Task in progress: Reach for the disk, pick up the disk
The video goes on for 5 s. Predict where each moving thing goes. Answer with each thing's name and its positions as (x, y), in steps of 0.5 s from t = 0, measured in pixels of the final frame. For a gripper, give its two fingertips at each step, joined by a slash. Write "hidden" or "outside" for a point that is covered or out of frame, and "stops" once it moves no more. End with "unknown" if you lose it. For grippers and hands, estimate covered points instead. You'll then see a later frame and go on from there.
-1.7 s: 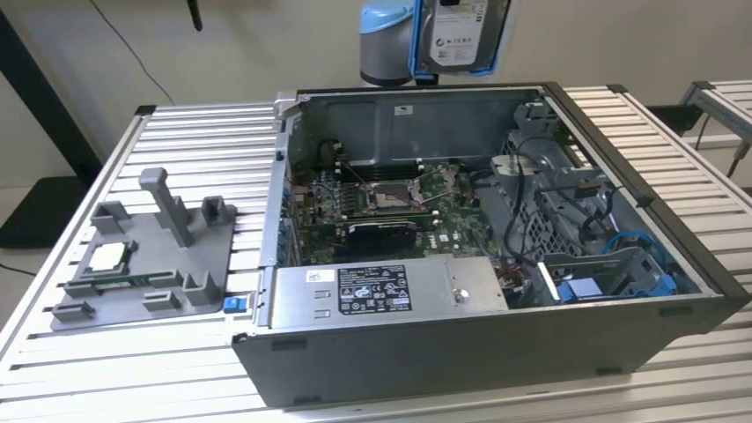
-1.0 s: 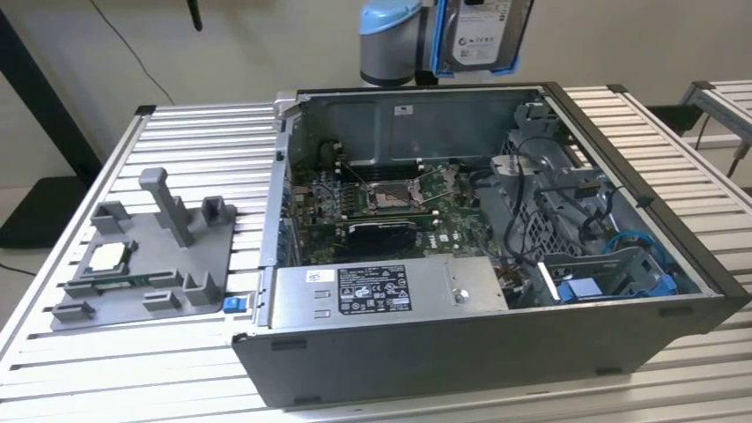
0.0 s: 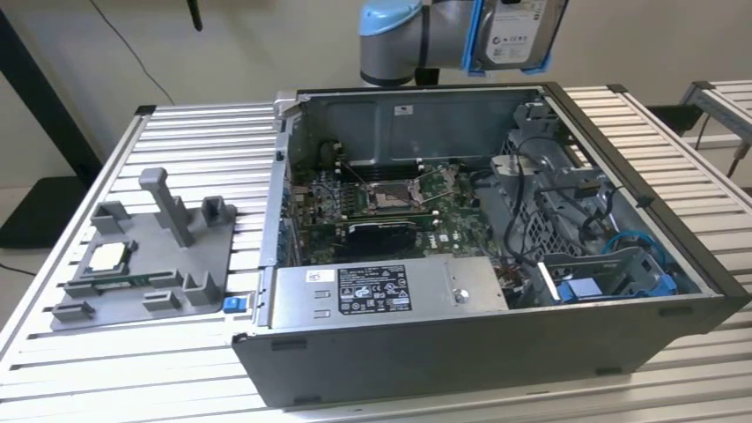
hard disk in blue caddy: (517, 11) (536, 10) (550, 9) (556, 10) (562, 10) (568, 10) (575, 11) (578, 18) (581, 25) (585, 32) (591, 42)
gripper: (504, 4)/(504, 4) (522, 3)/(522, 3) (539, 3)/(539, 3) (556, 2)/(556, 2) (569, 2)/(569, 2) (568, 2)/(568, 2) (561, 4)/(561, 4) (563, 11)/(563, 11) (568, 19)/(568, 19) (570, 28)/(570, 28) (572, 37)/(572, 37)

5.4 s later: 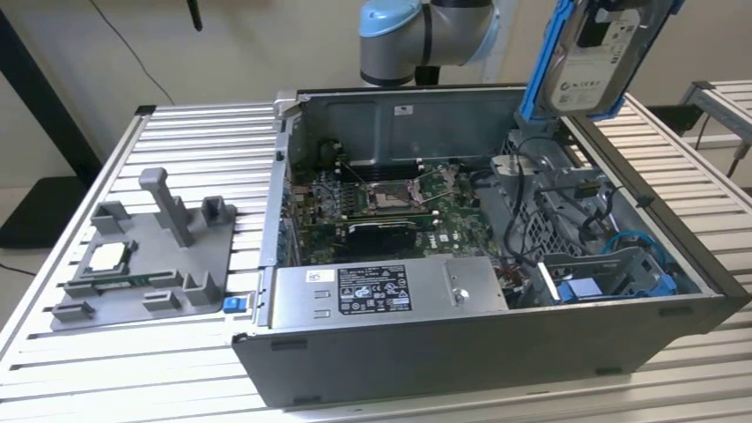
hard disk in blue caddy: (596, 49) (604, 59) (612, 69) (620, 80) (628, 92) (637, 103) (644, 113) (656, 128) (665, 136) (676, 145) (690, 153)
gripper: (576, 45)/(576, 45) (583, 55)/(583, 55) (590, 66)/(590, 66) (597, 79)/(597, 79) (604, 92)/(604, 92) (613, 105)/(613, 105) (623, 120)/(623, 120) (633, 134)/(633, 134) (639, 143)/(639, 143) (655, 151)/(655, 151) (673, 159)/(673, 159)

